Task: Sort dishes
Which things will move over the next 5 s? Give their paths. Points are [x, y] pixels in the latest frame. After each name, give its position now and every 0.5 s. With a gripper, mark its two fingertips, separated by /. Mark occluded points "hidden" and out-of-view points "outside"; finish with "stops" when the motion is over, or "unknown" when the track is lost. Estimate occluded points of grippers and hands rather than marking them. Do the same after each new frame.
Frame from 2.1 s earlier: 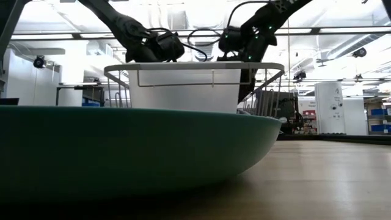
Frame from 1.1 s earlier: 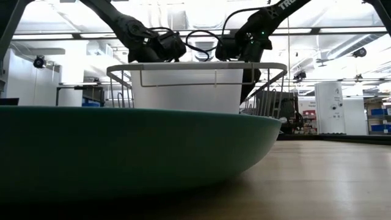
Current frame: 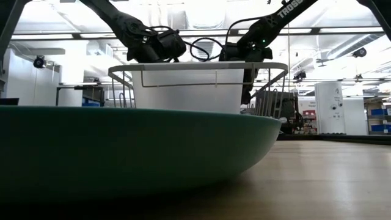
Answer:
dark blue plate: [219, 121] [222, 119] [223, 118] [223, 120] [222, 121] [222, 121] [223, 120] [229, 119] [229, 121] [234, 115] [235, 108]
robot's left gripper: [182, 125]/[188, 121] [188, 117]/[194, 113] [187, 115]/[193, 111] [188, 124]/[194, 120] [196, 119]/[203, 116] [195, 105]/[199, 98] [180, 107]/[181, 98] [179, 128]/[180, 120] [182, 128]/[184, 120] [184, 125]/[187, 118] [185, 116]/[188, 108]
robot's right gripper: [226, 103]/[226, 111] [225, 91]/[225, 99] [233, 101]/[235, 106] [230, 101]/[234, 110] [234, 104]/[236, 112] [235, 105]/[234, 111] [233, 100]/[232, 108] [232, 104]/[231, 115] [229, 110]/[229, 122] [228, 103]/[229, 112] [225, 90]/[226, 98]

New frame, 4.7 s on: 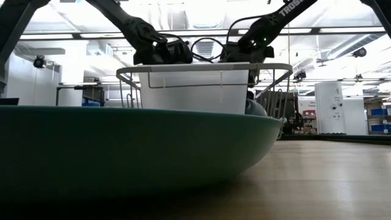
dark blue plate: [235, 112] [235, 105] [221, 110] hidden [199, 112] [199, 112] [199, 113] [208, 117] [217, 117] [220, 116] [222, 116]
wire dish rack with white caddy: [204, 103] [204, 103] [204, 103] [203, 103] [192, 103] [185, 103] [185, 103] [185, 103] [186, 103] [188, 103] [192, 104]
robot's left gripper: [184, 124]/[187, 116] [185, 112]/[187, 104] [185, 98]/[188, 89] [179, 102]/[183, 92] [180, 113]/[189, 105] [176, 115]/[187, 109] [171, 104]/[178, 97] [166, 124]/[171, 118] [169, 134]/[175, 129] [173, 136]/[180, 130] [173, 136]/[181, 130]
robot's right gripper: [227, 99]/[229, 109] [226, 84]/[226, 93] [229, 65]/[230, 69] [234, 75]/[234, 75] [241, 84]/[241, 85] [231, 82]/[231, 82] [226, 102]/[227, 103] [224, 102]/[228, 108] [225, 108]/[229, 114] stops

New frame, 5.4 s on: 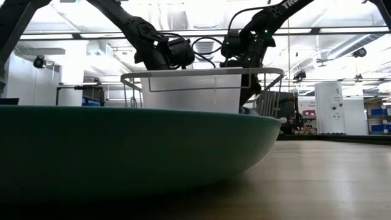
dark blue plate: [226, 118] [226, 119] [226, 119] [230, 112] [227, 104] [230, 99] [232, 92] [235, 79] [238, 61] [243, 44] [244, 34]
robot's left gripper: [180, 135]/[188, 131] [181, 135]/[188, 131] [182, 137]/[190, 132] [185, 129]/[191, 124] [185, 130]/[192, 125] [187, 123]/[194, 118] [186, 117]/[193, 111] [189, 111]/[195, 102] [188, 96]/[194, 86] [190, 65]/[193, 55] [193, 38]/[194, 24]
robot's right gripper: [234, 104]/[237, 107] [234, 106]/[240, 111] [234, 114]/[240, 119] [229, 93]/[232, 105] [225, 86]/[226, 96] [225, 78]/[226, 81] [228, 68]/[228, 70] [232, 53]/[232, 55] [239, 38]/[238, 39] [245, 23]/[245, 23] [247, 33]/[247, 32]

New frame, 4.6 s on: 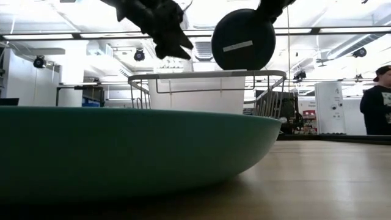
dark blue plate: [244, 40] [244, 33] [242, 26] [236, 21] [229, 17] [228, 17] [231, 20] [226, 23] [222, 25] [224, 28] [233, 21]
robot's left gripper: [190, 59]/[192, 48] [194, 34]/[195, 19] [196, 21]/[194, 4] [197, 25]/[196, 8] [211, 31]/[209, 14] [217, 24]/[217, 17] [217, 28]/[217, 27] [215, 25]/[215, 24] [205, 26]/[205, 26] [209, 25]/[209, 25] [216, 19]/[216, 18]
robot's right gripper: [246, 25]/[246, 25] [249, 33]/[249, 32] [253, 35]/[252, 34] [248, 32]/[247, 31] [246, 28]/[246, 27] [242, 30]/[242, 29] [244, 39]/[243, 31] [249, 41]/[250, 25] [259, 27]/[268, 15] outside/[269, 3] [246, 2]/[249, 11]

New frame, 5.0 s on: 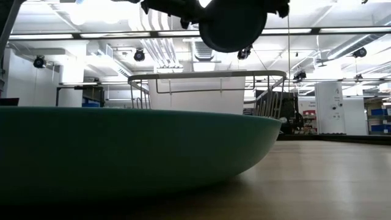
dark blue plate: [233, 21] [226, 31] [221, 45] [217, 67] [214, 81] [213, 86] [212, 89] [212, 90] [212, 94] [212, 93] [213, 89]
robot's left gripper: [216, 19]/[216, 18] [210, 25]/[211, 23] [195, 40]/[197, 36] [169, 58]/[172, 60] [156, 61]/[160, 65] stops
robot's right gripper: [246, 2]/[249, 11] [240, 18]/[241, 19] [235, 36]/[235, 36] [229, 57]/[229, 57] [225, 68]/[225, 68] [223, 73]/[223, 73] [222, 75]/[222, 75] [222, 78]/[222, 78] [221, 81]/[221, 81] stops

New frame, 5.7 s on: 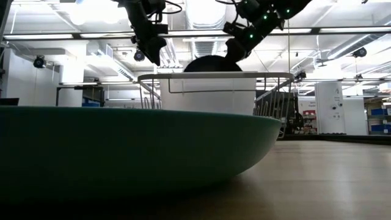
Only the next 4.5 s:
dark blue plate: [213, 84] [223, 80] [233, 76] [234, 76] [235, 78] [237, 80] [236, 83] [234, 86] [235, 91] [236, 97]
robot's left gripper: [154, 64]/[159, 66] [162, 67]/[164, 68] [156, 77]/[157, 78] [153, 85]/[153, 85] [153, 88]/[152, 86] [150, 87]/[150, 87] [149, 87]/[149, 87] stops
robot's right gripper: [221, 67]/[221, 67] [242, 49]/[243, 49] [246, 53]/[246, 53] [242, 61]/[242, 61] [241, 64]/[241, 64] [243, 58]/[243, 58] [242, 71]/[242, 71] [237, 64]/[237, 64] [235, 74]/[235, 74] [234, 75]/[235, 74]

